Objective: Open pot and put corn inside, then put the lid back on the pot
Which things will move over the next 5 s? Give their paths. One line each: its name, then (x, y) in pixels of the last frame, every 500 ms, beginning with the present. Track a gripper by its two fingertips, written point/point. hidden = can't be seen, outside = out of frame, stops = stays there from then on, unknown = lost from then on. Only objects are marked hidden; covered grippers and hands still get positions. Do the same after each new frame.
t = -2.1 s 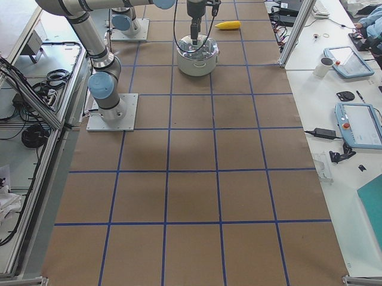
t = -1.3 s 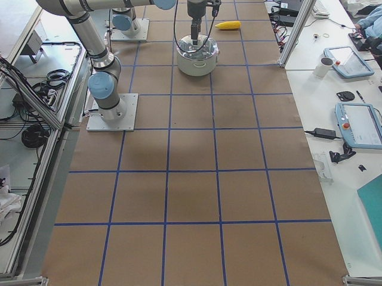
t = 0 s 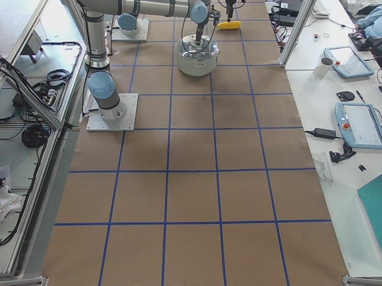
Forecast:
yellow corn cob: (228, 25) (228, 24) (229, 23) (229, 22) (223, 25) (218, 28) (212, 31) (207, 40) (201, 49) (198, 55) (198, 55)
robot's left gripper: (227, 15)/(228, 22) (227, 20)/(229, 27) (227, 24)/(229, 30) (228, 23)/(229, 27) (228, 12)/(229, 15) (222, 18)/(223, 21) (209, 35)/(209, 38) (201, 43)/(201, 46) (200, 40)/(201, 47) (204, 30)/(206, 38) (214, 5)/(216, 13)
robot's right gripper: (201, 36)/(198, 46) (199, 38)/(196, 47) (198, 41)/(197, 46) (200, 38)/(199, 43) (200, 29)/(199, 35) (201, 34)/(200, 41) (200, 36)/(199, 42) (200, 38)/(199, 44) (200, 38)/(199, 45) (199, 38)/(198, 44) (199, 35)/(198, 41)

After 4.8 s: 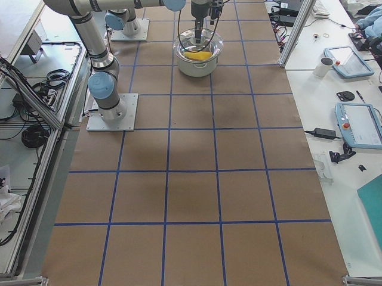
robot's left gripper: (211, 14)/(213, 22) outside/(217, 0) outside stops

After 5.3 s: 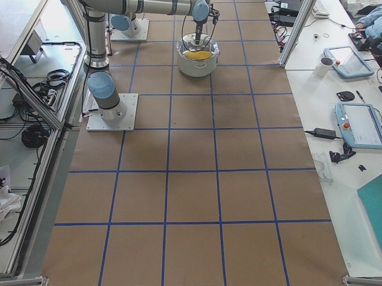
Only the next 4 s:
robot's right gripper: (198, 40)/(197, 45) (198, 40)/(198, 45) (198, 41)/(198, 45) (199, 39)/(198, 45) (201, 33)/(200, 42) (205, 30)/(203, 40) stops

